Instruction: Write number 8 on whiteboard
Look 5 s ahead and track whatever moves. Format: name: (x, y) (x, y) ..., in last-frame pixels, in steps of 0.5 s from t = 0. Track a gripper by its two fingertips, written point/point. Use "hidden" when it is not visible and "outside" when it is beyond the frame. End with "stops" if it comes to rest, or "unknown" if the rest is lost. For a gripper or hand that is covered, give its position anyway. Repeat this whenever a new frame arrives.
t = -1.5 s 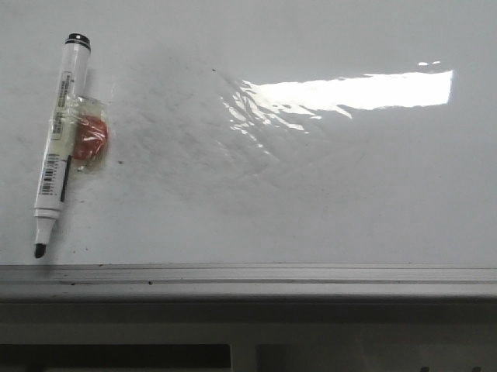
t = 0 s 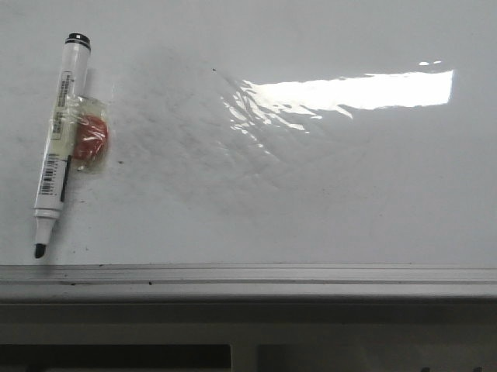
white marker with taped red magnet: (64, 140) (64, 140) (64, 140) (64, 140) (64, 140) (66, 140) (84, 145) (163, 93) (185, 83) (196, 78) (245, 35)
left gripper: outside outside outside outside (22, 128)/(0, 124) (82, 156)/(52, 147) (90, 181)/(62, 167) (151, 154)/(129, 125) (170, 152)/(150, 119) (170, 159)/(151, 124) outside
right gripper: outside outside outside outside outside outside outside (367, 43)/(404, 43) (244, 45)/(287, 48) (175, 54)/(214, 60) outside

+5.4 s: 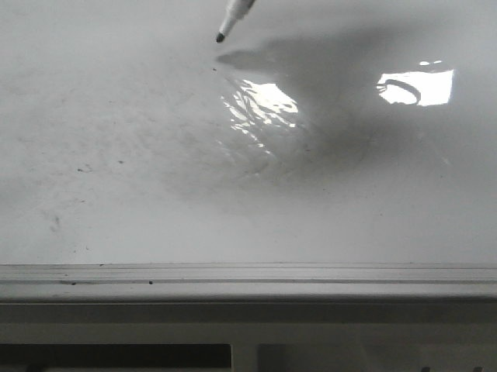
white marker with taped red magnet: (283, 0) (281, 0) (279, 0) (276, 0) (198, 53) (172, 65) (139, 82) (99, 105) (104, 111) (108, 116) (108, 116)
left gripper: outside outside outside (14, 33)/(0, 4) (126, 109)/(101, 74) (156, 134)/(133, 103) (133, 137)/(109, 116) (103, 139)/(78, 129) (116, 147)/(59, 96) (124, 153)/(44, 70) outside
right gripper: outside outside outside outside (173, 16)/(215, 23) (165, 12)/(208, 21) (149, 6)/(212, 21) (130, 0)/(219, 22) (129, 0)/(214, 20) (128, 0)/(212, 19) outside

